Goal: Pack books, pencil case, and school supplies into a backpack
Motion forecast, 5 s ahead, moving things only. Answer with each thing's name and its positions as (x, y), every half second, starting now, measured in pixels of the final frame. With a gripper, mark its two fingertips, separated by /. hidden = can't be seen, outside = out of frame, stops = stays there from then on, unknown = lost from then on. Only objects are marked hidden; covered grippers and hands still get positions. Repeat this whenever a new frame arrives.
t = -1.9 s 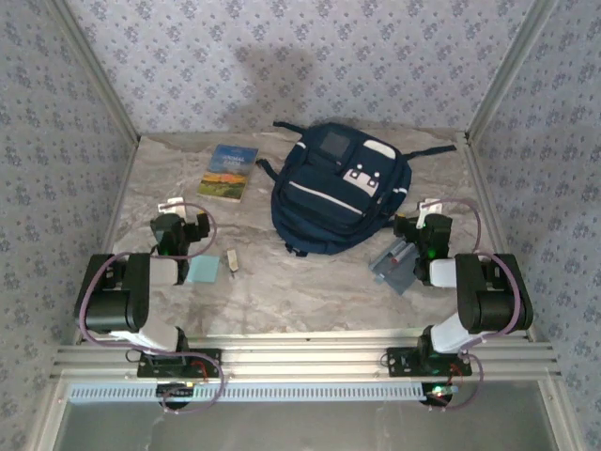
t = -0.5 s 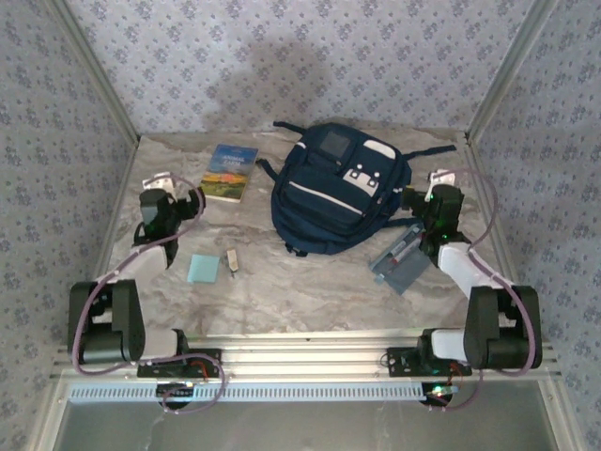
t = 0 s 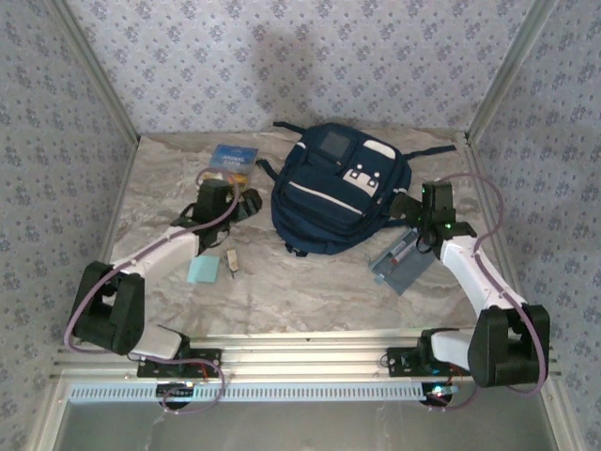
navy blue backpack: (339, 188) (339, 188) (338, 191) (336, 194) (330, 195) (324, 196) (323, 196) (327, 195) (330, 193) stops
left gripper: (258, 196)/(256, 204) (296, 219)/(292, 226) (290, 227)/(286, 234) (284, 234)/(281, 240) (284, 226)/(282, 231) (285, 217)/(282, 223) (290, 214)/(287, 220) (299, 218)/(296, 224) (300, 213)/(297, 220) (276, 186)/(273, 193) (275, 174)/(272, 180)
right gripper: (394, 200)/(395, 209) (387, 213)/(389, 220) (386, 206)/(389, 214) (385, 199)/(388, 207) (378, 190)/(381, 198) (371, 181)/(374, 188) (368, 177)/(371, 184) (369, 178)/(372, 186) (370, 176)/(373, 183) (371, 161)/(374, 168) (359, 200)/(363, 207)

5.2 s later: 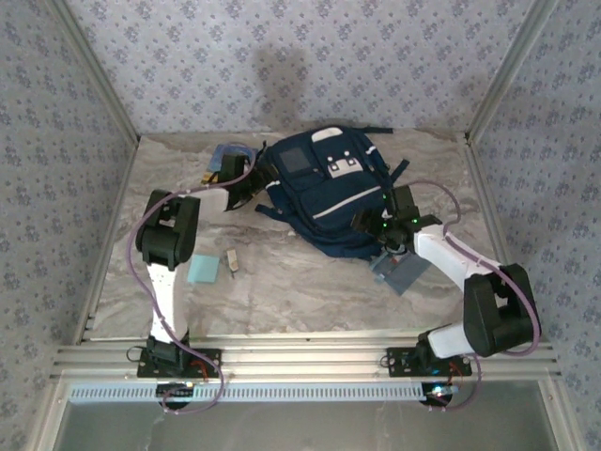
navy blue backpack: (332, 190) (339, 186) (339, 177) (342, 177) (345, 178) (348, 179) (346, 179) (343, 179) (341, 177) (336, 177) (331, 177)
left gripper: (276, 170)/(273, 176) (280, 174)/(277, 179) (283, 169)/(280, 175) (286, 172)/(283, 178) (289, 176)/(286, 182) (291, 180)/(288, 185) (288, 182)/(285, 188) (285, 180)/(283, 186) (283, 179)/(282, 185) (280, 170)/(278, 176) (276, 160)/(272, 168)
right gripper: (354, 219)/(358, 226) (363, 216)/(367, 224) (377, 191)/(380, 199) (355, 199)/(358, 206) (328, 211)/(331, 219) (302, 223)/(305, 230) (297, 221)/(300, 229) (309, 217)/(311, 225) (318, 215)/(320, 222) (335, 224)/(338, 230) (352, 233)/(354, 238)

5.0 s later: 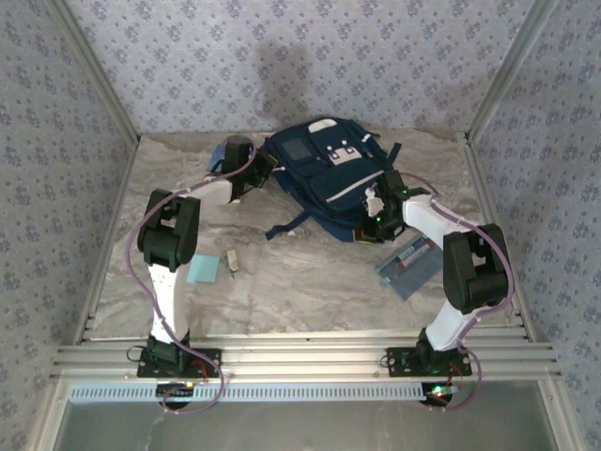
navy blue backpack: (332, 177) (323, 179) (315, 179) (315, 180) (313, 181) (309, 183) (306, 185) (284, 185) (290, 183) (316, 178) (313, 173)
Animal Farm paperback book: (227, 173) (227, 173) (227, 173) (227, 173) (227, 173) (227, 173) (227, 173) (216, 180) (201, 192) stops
left gripper: (276, 161)/(273, 167) (275, 145)/(257, 176) (274, 204)/(257, 237) (282, 209)/(272, 231) (282, 206)/(271, 225) (275, 196)/(259, 219) (269, 186)/(247, 213) (258, 187)/(235, 218) (264, 182)/(240, 213) (267, 174)/(241, 204) (243, 196)/(217, 228)
right gripper: (355, 233)/(357, 239) (316, 229)/(319, 235) (292, 221)/(295, 226) (291, 223)/(294, 229) (297, 226)/(300, 231) (307, 227)/(310, 233) (317, 229)/(319, 235) (309, 215)/(311, 221) (315, 207)/(317, 213) (306, 211)/(308, 217) (279, 205)/(282, 210)

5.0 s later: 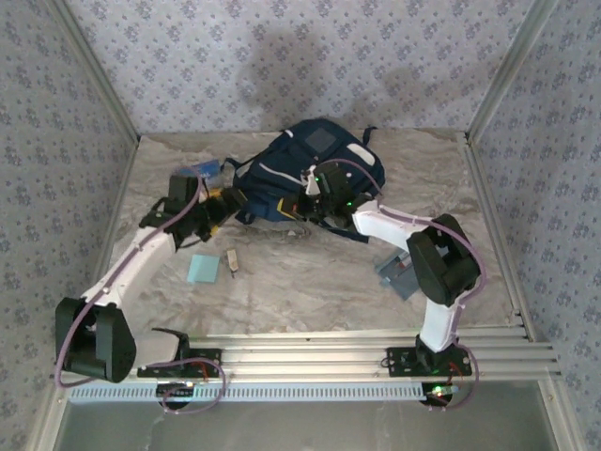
navy blue backpack: (313, 173) (306, 173) (303, 173) (302, 174) (307, 177) (318, 179) (320, 183) (320, 184) (327, 184) (331, 188) (335, 193)
left gripper: (243, 196)/(217, 228) (260, 197)/(247, 229) (261, 197)/(254, 214) (261, 203)/(257, 210) (267, 202)/(261, 214) (280, 206)/(268, 228) (280, 209)/(274, 218) (275, 169)/(272, 177) (280, 186)/(277, 193) (238, 179)/(235, 186) (196, 171)/(193, 179)
right gripper: (279, 205)/(282, 210) (268, 207)/(270, 213) (268, 214)/(270, 220) (321, 217)/(326, 225) (334, 208)/(352, 220) (356, 214)/(368, 222) (363, 201)/(369, 208) (360, 189)/(365, 197) (362, 175)/(367, 182) (336, 175)/(341, 182) (311, 175)/(315, 182)

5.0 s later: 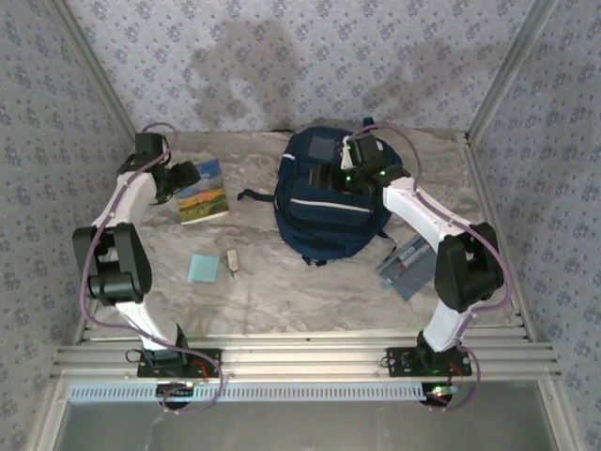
Animal Farm paperback book: (201, 192) (201, 192) (201, 192) (212, 187) (221, 180) (220, 177) (219, 183) (219, 183) (218, 182) (224, 163) (249, 147)
left gripper: (196, 171)/(193, 179) (193, 182)/(184, 195) (195, 185)/(178, 205) (196, 180)/(194, 197) (202, 167)/(203, 182) (203, 150)/(206, 163) (209, 142)/(208, 154) (226, 148)/(212, 159) (221, 165)/(202, 168) (222, 151)/(216, 155) (243, 146)/(241, 154)

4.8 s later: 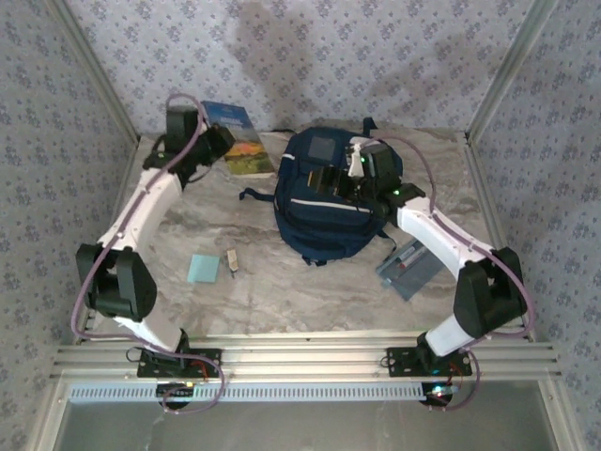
navy blue backpack: (335, 193) (335, 193) (335, 193) (335, 193) (335, 193) (335, 193) (335, 193) (334, 191) (332, 187) (325, 183) (313, 183)
Animal Farm paperback book: (238, 140) (266, 158) (271, 162) (275, 162) (294, 170) (363, 185) (402, 207) (413, 222) (415, 221) (417, 221) (415, 215)
left gripper: (230, 137)/(228, 145) (263, 160)/(260, 167) (267, 164)/(264, 172) (267, 163)/(263, 173) (272, 153)/(263, 178) (299, 175)/(292, 187) (322, 208)/(314, 212) (332, 227)/(324, 229) (330, 218)/(324, 220) (326, 200)/(322, 203) (323, 163)/(319, 168)
right gripper: (310, 177)/(314, 184) (296, 178)/(309, 201) (291, 175)/(294, 199) (292, 173)/(293, 187) (306, 183)/(308, 190) (370, 198)/(373, 206) (406, 218)/(408, 225) (415, 230)/(418, 238) (418, 230)/(421, 238) (420, 230)/(423, 238) (421, 225)/(424, 232)

